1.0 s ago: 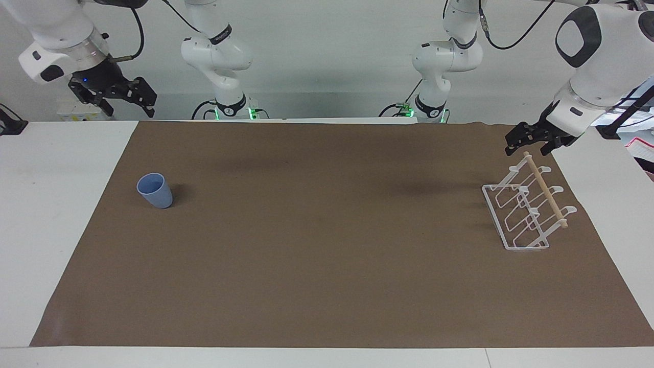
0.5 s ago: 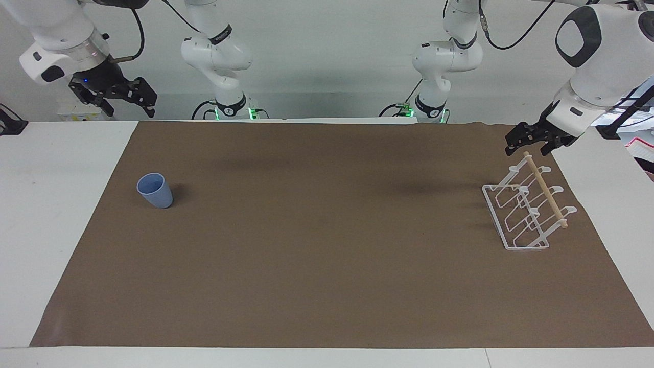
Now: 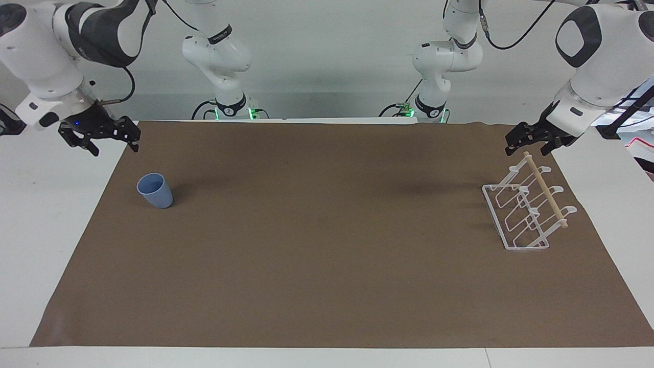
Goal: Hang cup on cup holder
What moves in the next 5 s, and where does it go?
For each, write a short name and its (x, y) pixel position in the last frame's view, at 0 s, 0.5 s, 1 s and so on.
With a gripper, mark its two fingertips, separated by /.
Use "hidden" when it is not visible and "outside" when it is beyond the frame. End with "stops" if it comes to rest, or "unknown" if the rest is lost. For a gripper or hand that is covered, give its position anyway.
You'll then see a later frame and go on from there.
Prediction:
blue cup: (155, 191) (155, 191) (155, 191) (156, 189) (158, 181) (229, 158) (307, 147) (350, 140) (350, 140) (351, 141) (369, 151)
robot's left gripper: (510, 152)/(543, 152) (510, 152)/(543, 152) (510, 152)/(543, 152) (510, 152)/(543, 152) (509, 151)/(542, 151) (480, 159)/(499, 145) (414, 149)/(418, 124) (387, 141)/(385, 113) (368, 157)/(366, 129) (358, 160)/(357, 140) (378, 168)/(377, 149)
robot's right gripper: (99, 153)/(136, 150) (116, 182)/(147, 177) (129, 191)/(158, 186) (143, 194)/(154, 191) (146, 185)/(148, 184) (220, 167)/(220, 166) (309, 155)/(310, 154) (342, 146)/(343, 145) (342, 146)/(343, 145) (341, 147)/(342, 146) (324, 158)/(335, 149)

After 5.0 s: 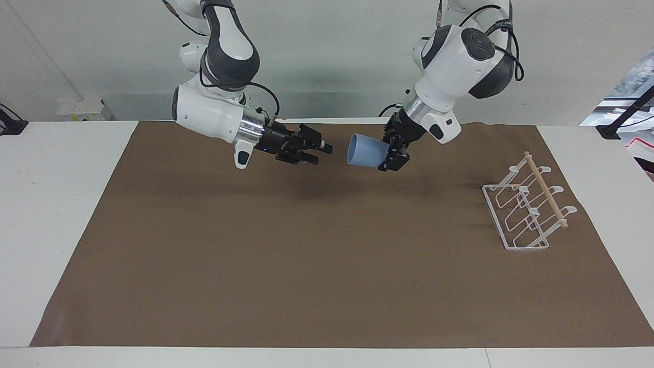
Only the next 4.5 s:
blue cup: (370, 151) (430, 164) (495, 184) (539, 193) (540, 199) (525, 215) (520, 221) stops
robot's left gripper: (380, 169)/(379, 149) (445, 177)/(446, 157) (519, 201)/(518, 177) (564, 207)/(557, 183) (555, 211)/(548, 187) (541, 230)/(538, 202) (558, 222)/(557, 189) (557, 192)/(574, 163) (527, 169)/(556, 155) (514, 141)/(547, 137)
robot's right gripper: (322, 159)/(334, 150) (221, 181)/(253, 172) (121, 130)/(158, 131) (126, 127)/(163, 127) (123, 124)/(161, 125) stops

